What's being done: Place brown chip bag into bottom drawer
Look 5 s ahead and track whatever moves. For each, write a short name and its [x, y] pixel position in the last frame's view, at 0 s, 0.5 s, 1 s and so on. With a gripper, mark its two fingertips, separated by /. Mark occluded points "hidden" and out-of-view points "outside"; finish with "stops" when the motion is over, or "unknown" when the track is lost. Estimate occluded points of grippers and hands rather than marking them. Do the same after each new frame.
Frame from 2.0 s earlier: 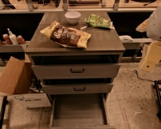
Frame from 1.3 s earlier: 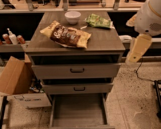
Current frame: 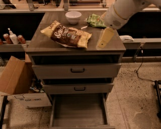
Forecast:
brown chip bag: [66, 36] [66, 36] [66, 36] [66, 36] [66, 36] [66, 36] [64, 37] [64, 37] [66, 36] [67, 46] [68, 60]
robot gripper: [99, 48]/[101, 18] [90, 45]/[92, 19] [81, 43]/[83, 19] [73, 41]/[76, 20] [70, 43]/[73, 23] [68, 43]/[70, 27] [66, 39]/[67, 31] [67, 36]/[68, 30] [70, 35]/[71, 30] [71, 44]/[72, 39] [72, 58]/[73, 53]

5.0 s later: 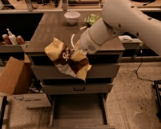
brown chip bag: [68, 60] [69, 72] [71, 74] [80, 85] [86, 94] [92, 101] [97, 109] [97, 109] [97, 109] [95, 109] [93, 108]
robot gripper: [72, 58]/[73, 53] [72, 70]/[74, 64] [74, 73]/[76, 67] [83, 85]/[84, 80] [89, 94]/[90, 89] [94, 102]/[95, 98] [99, 110]/[100, 106] [99, 109]/[100, 106] [99, 108]/[100, 105] [96, 109]/[97, 106] [94, 108]/[94, 106]

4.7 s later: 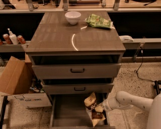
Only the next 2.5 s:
brown chip bag: [94, 110] [92, 108] [90, 107] [88, 106] [87, 105] [87, 105]
robot gripper: [95, 109]/[96, 107] [93, 107]/[94, 105] [91, 107]/[91, 104] [89, 108]/[90, 102] [90, 109]/[91, 100] [91, 110]/[93, 99]

